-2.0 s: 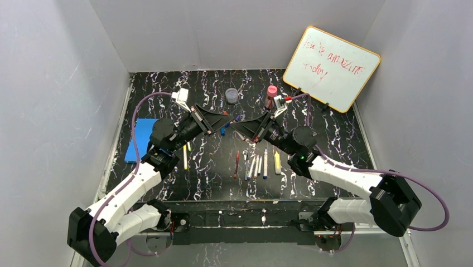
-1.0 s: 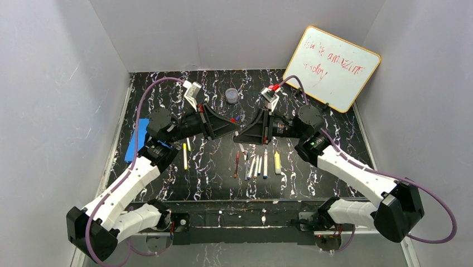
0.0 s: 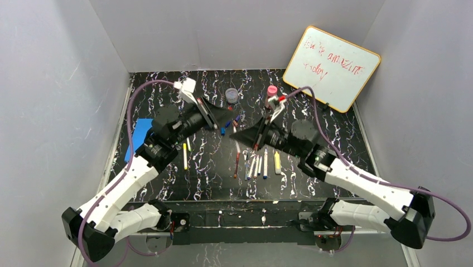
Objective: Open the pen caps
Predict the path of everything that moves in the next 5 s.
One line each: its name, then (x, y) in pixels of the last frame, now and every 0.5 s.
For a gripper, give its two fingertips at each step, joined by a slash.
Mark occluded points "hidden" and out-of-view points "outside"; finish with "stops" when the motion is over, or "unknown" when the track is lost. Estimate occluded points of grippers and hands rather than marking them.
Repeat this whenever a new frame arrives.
red pen cap: (230, 109) (216, 88) hidden hidden hidden hidden hidden hidden (209, 125) stops
white pen with red tip: (236, 139) (259, 152) (281, 153) (274, 159) (270, 162) stops
robot's left gripper: (234, 111)/(234, 111) (219, 88)/(220, 88) (214, 140)/(215, 140) (212, 149)/(213, 149) (212, 150)/(213, 150) (210, 142)/(211, 141) (206, 135)/(207, 135) (207, 127)/(211, 126) (195, 127)/(205, 125) (182, 129)/(191, 126) (181, 135)/(189, 132)
robot's right gripper: (232, 135)/(232, 135) (256, 148)/(256, 148) (282, 151)/(282, 151) (272, 154)/(273, 155) (269, 156)/(274, 157) (270, 144)/(277, 145) stops

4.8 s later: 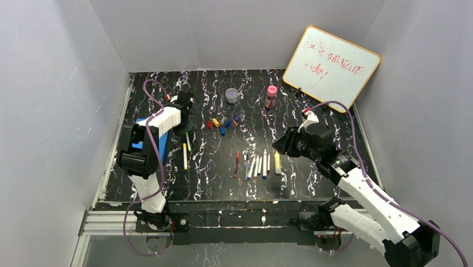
green pen cap: (186, 132) (186, 132) (186, 126) (218, 126) (238, 126) (239, 125) (238, 125) (237, 126) (236, 126) (234, 123) (228, 109)
white pen with green tip: (188, 142) (188, 142) (189, 135) (221, 137) (240, 141) (242, 141) (242, 143) (242, 144) (241, 145) (243, 146) (255, 147)
robot's left gripper: (181, 135)/(189, 132) (184, 134)/(188, 133) (184, 131)/(184, 130) (221, 117)/(222, 116) (240, 120)/(240, 120) (238, 122)/(240, 122) (243, 127)/(244, 127) (243, 127)/(243, 127) (241, 127)/(241, 128) (240, 127)/(241, 128) (223, 94)/(224, 93)
robot's right gripper: (273, 144)/(280, 145) (273, 144)/(280, 145) (274, 144)/(281, 145) (255, 139)/(261, 138) (240, 137)/(243, 137) (237, 137)/(238, 137) (238, 141)/(239, 141) (239, 140)/(240, 138) (235, 137)/(235, 136) (232, 140)/(231, 140) (249, 157)/(250, 157)

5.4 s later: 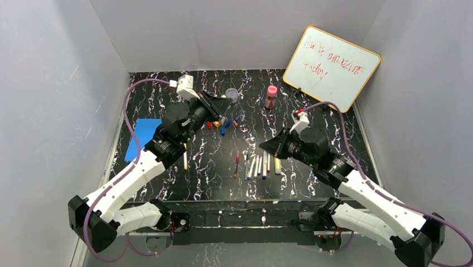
green pen cap: (224, 98) hidden hidden hidden hidden hidden (203, 123) stops
white pen with green tip: (265, 148) (276, 159) (274, 163) stops
robot's left gripper: (228, 99)/(229, 99) (211, 147)/(212, 147) (209, 150)/(210, 150) (209, 152)/(210, 152) (208, 151)/(209, 151) (203, 133)/(204, 132) (201, 125)/(203, 125) (198, 126)/(205, 124) (180, 136)/(191, 134) (177, 158)/(187, 156) (185, 161)/(190, 160)
robot's right gripper: (262, 145)/(263, 145) (276, 156)/(277, 156) (271, 157)/(272, 157) (270, 157)/(274, 157) (267, 150)/(273, 151) (263, 152)/(270, 151) (261, 148)/(268, 146) (262, 149)/(269, 147) (262, 150)/(269, 149) (261, 157)/(267, 156) (261, 157)/(267, 156)

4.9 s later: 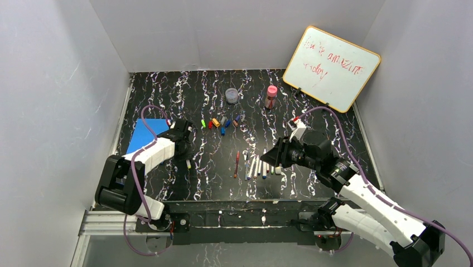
yellow pen cap: hidden hidden hidden (215, 147) hidden hidden hidden hidden hidden hidden (236, 144)
white pen with yellow tip: (187, 157) (200, 157) (216, 157) (218, 158) (218, 158) (218, 158) (219, 158) (221, 157) (226, 157) (233, 157) (241, 156)
robot's left gripper: (187, 160)/(189, 159) (202, 158)/(203, 158) (215, 161)/(219, 160) (194, 143)/(209, 140) (170, 148)/(189, 144) (166, 151)/(185, 146) (167, 152)/(185, 147) (167, 152)/(185, 147) (169, 152)/(186, 147) (198, 143)/(214, 140) (229, 139)/(237, 137)
robot's right gripper: (261, 157)/(267, 156) (262, 159)/(268, 158) (261, 160)/(267, 160) (238, 151)/(245, 150) (214, 159)/(223, 156) (214, 162)/(223, 158) (218, 158)/(227, 154) (221, 156)/(223, 155) (224, 157)/(224, 157) (240, 158)/(241, 158) (244, 157)/(244, 157)

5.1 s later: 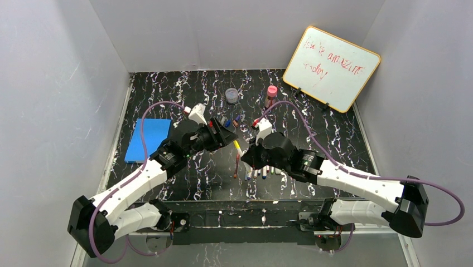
yellow pen cap: (236, 144) (234, 143) (231, 142) (232, 141) (233, 140) (232, 138) (232, 138) (232, 137) (232, 136) (230, 133) (221, 117)
white pen with yellow tip: (242, 156) (240, 156) (237, 156) (238, 155) (239, 154) (239, 153) (239, 153) (239, 153) (239, 154) (243, 153) (267, 141)
robot's left gripper: (228, 139)/(236, 136) (234, 141)/(239, 140) (236, 139)/(240, 138) (234, 139)/(238, 138) (233, 140)/(238, 138) (234, 136)/(237, 135) (236, 135)/(237, 135) (234, 130)/(235, 130) (236, 128)/(236, 128) (236, 130)/(237, 130) (224, 108)/(225, 108)
robot's right gripper: (244, 157)/(244, 157) (238, 152)/(238, 152) (235, 150)/(236, 150) (239, 150)/(239, 150) (239, 150)/(239, 150) (239, 150)/(239, 150) (236, 152)/(241, 150) (231, 145)/(236, 142) (227, 149)/(227, 148) (227, 149)/(227, 148) (239, 159)/(240, 158)

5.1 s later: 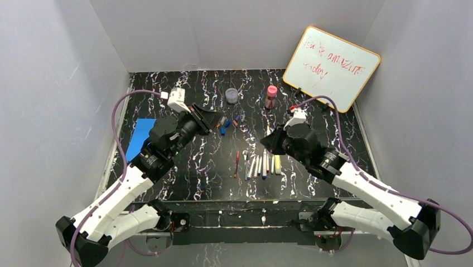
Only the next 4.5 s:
yellow pen cap: (220, 115) hidden hidden hidden hidden hidden hidden hidden (197, 127) (197, 127)
white pen with yellow tip: (271, 139) (287, 158) (287, 161) stops
robot's left gripper: (221, 113)/(222, 113) (206, 152)/(207, 152) (205, 152)/(206, 152) (205, 152)/(207, 152) (206, 150)/(207, 150) (193, 136)/(194, 136) (195, 129)/(196, 129) (195, 129)/(197, 129) (194, 130)/(198, 128) (186, 127)/(197, 124)
robot's right gripper: (263, 140)/(265, 140) (285, 157)/(288, 157) (285, 158)/(288, 158) (283, 159)/(288, 160) (283, 150)/(294, 152) (286, 142)/(305, 149) (277, 149)/(295, 152) stops

